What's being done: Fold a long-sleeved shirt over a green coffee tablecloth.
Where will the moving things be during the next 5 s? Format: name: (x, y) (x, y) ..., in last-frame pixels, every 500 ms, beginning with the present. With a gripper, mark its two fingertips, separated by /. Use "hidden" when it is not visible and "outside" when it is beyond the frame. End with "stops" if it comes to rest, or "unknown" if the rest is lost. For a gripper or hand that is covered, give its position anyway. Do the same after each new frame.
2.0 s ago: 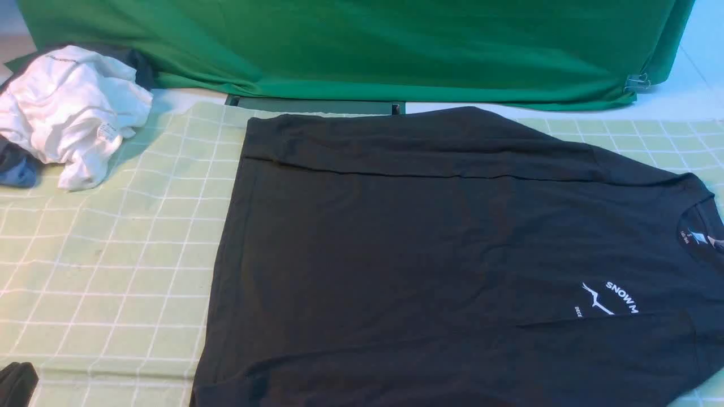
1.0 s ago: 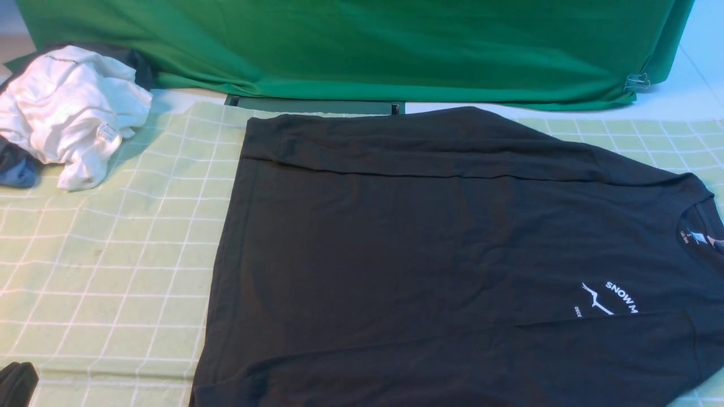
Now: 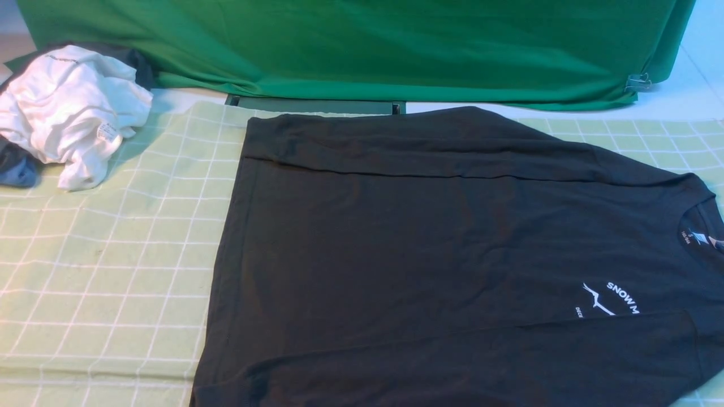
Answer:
robot's left gripper: outside outside outside (267, 256)/(269, 258) (267, 317)/(299, 348) (271, 347)/(292, 369) (273, 354)/(292, 371) (291, 346)/(291, 346) (288, 205)/(288, 205) (278, 204)/(283, 207) (261, 240)/(298, 249)
robot's right gripper: outside outside outside (698, 265)/(700, 265) (660, 276)/(662, 275) (658, 277)/(660, 277) (657, 277)/(660, 276) stops

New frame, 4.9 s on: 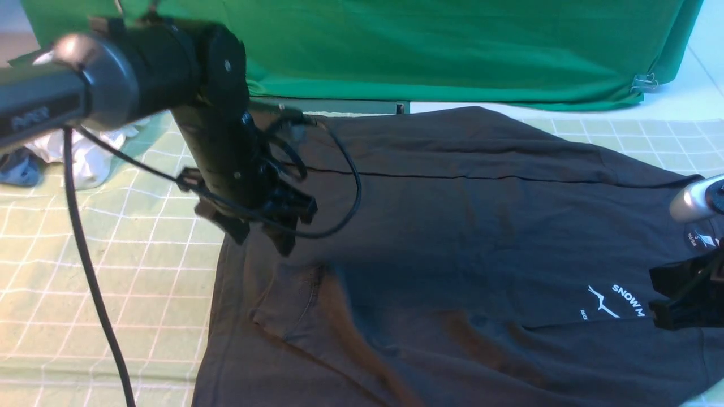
robot's left gripper: (258, 230)/(296, 239) (275, 277)/(301, 282) (285, 283)/(294, 286) (299, 210)/(299, 210) (291, 84)/(291, 84) (277, 135)/(277, 135) (264, 142)/(264, 142) (238, 76)/(268, 80) (248, 103)/(277, 105) (255, 126)/(284, 126) (277, 125)/(279, 125)
robot's right gripper: (656, 274)/(663, 271) (656, 273)/(663, 270) (654, 272)/(662, 269) (653, 271)/(662, 268) (653, 269)/(664, 265) (652, 268)/(664, 264) (652, 267)/(665, 263) (652, 266)/(665, 262) (635, 286)/(648, 283) stops

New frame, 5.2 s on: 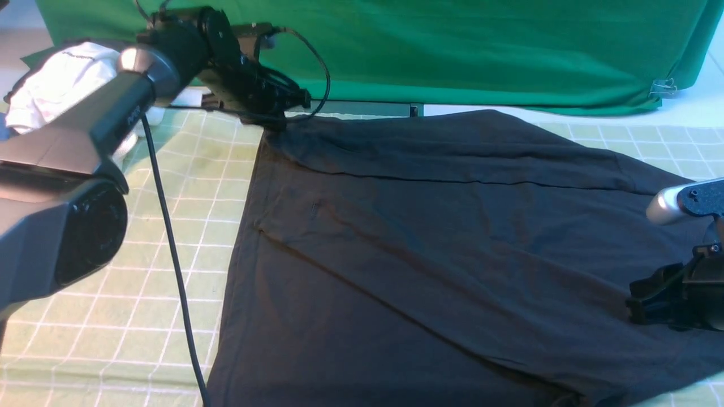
black long-sleeved shirt: (456, 274) (456, 275) (447, 276) (439, 278) (436, 278) (436, 278) (436, 278) (435, 278) (435, 277) (435, 280) (436, 283)
robot's left gripper: (282, 114)/(283, 114) (284, 102)/(285, 102) (289, 114)/(290, 114) (288, 122)/(288, 122) (285, 125)/(285, 125) (242, 107)/(249, 108) (226, 149)/(256, 149) (243, 137)/(244, 137) (252, 76)/(253, 76) (227, 35)/(229, 35) (229, 207)/(231, 207)
robot's right gripper: (634, 288)/(647, 285) (633, 300)/(646, 297) (633, 306)/(646, 302) (635, 312)/(648, 308) (636, 288)/(649, 285) (636, 287)/(650, 283) stops

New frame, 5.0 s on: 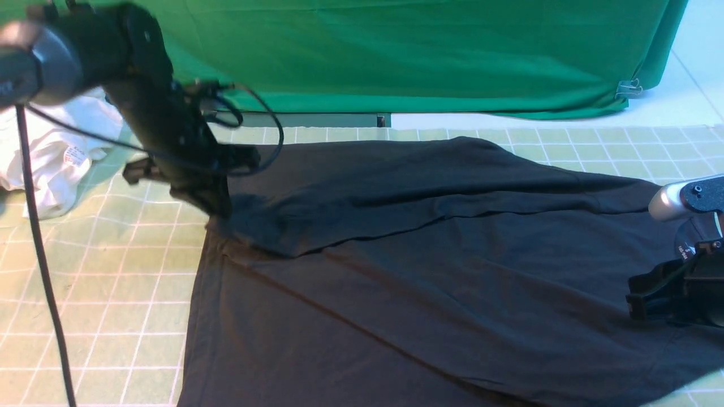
robot's left gripper: (229, 203)/(230, 202) (229, 217)/(233, 217) (203, 198)/(239, 198) (223, 193)/(254, 194) (213, 221)/(255, 221) (224, 242)/(246, 241) (233, 207)/(234, 207) (228, 179)/(229, 179) (225, 233)/(226, 233) (232, 225)/(233, 225) (234, 219)/(235, 219)
robot's right gripper: (633, 283)/(651, 279) (632, 283)/(651, 279) (628, 285)/(654, 279) (605, 231)/(642, 222) (600, 241)/(636, 234) (600, 239)/(636, 232) (601, 235)/(637, 229) (601, 234)/(637, 228) (599, 235)/(635, 229) (671, 193)/(710, 196) (642, 191)/(673, 199)

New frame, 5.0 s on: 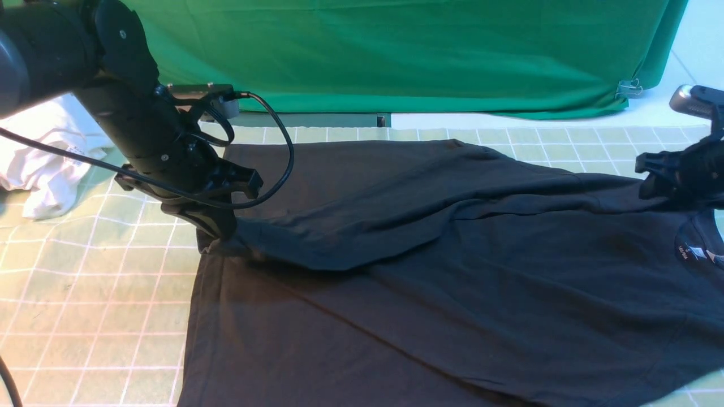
robot's left gripper: (234, 219)/(235, 219) (239, 212)/(240, 212) (243, 209)/(244, 209) (242, 216)/(243, 216) (243, 215)/(243, 215) (243, 215)/(244, 215) (243, 211)/(244, 211) (243, 211)/(244, 211) (244, 211)/(245, 211) (241, 227)/(242, 227) (233, 250)/(235, 250)
robot's right gripper: (641, 190)/(672, 198) (649, 173)/(663, 176) (602, 194)/(627, 187) (590, 198)/(607, 190) (595, 202)/(598, 201) (602, 181)/(605, 180) (594, 203)/(599, 201) (599, 188)/(603, 186) (594, 202)/(596, 201) (603, 184)/(605, 183) (603, 177)/(606, 175)

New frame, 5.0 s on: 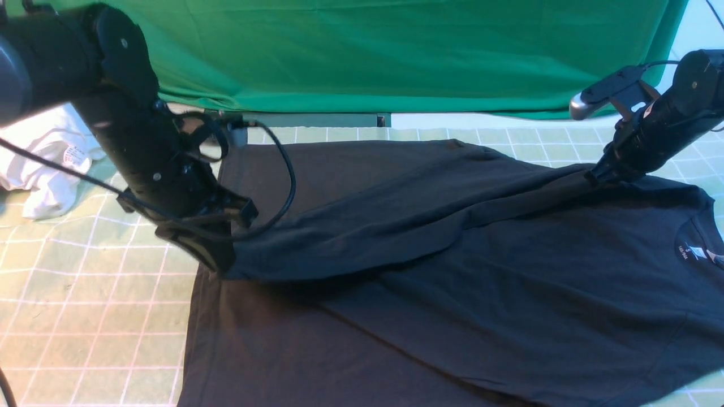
robot's left gripper: (233, 250)/(235, 250) (234, 236)/(263, 238) (298, 257)/(321, 269) (294, 289)/(314, 305) (307, 298)/(316, 310) (303, 288)/(303, 288) (316, 286)/(317, 288) (305, 288)/(320, 307) (305, 279)/(306, 279) (305, 298)/(307, 300) (257, 225)/(290, 244)
robot's right gripper: (603, 177)/(606, 175) (607, 167)/(629, 153) (645, 156)/(646, 156) (650, 151)/(653, 150) (649, 148)/(654, 146) (649, 144)/(654, 142) (648, 141)/(654, 139) (640, 154)/(648, 151) (639, 155)/(648, 152) (638, 156)/(649, 152) (634, 164)/(661, 156)

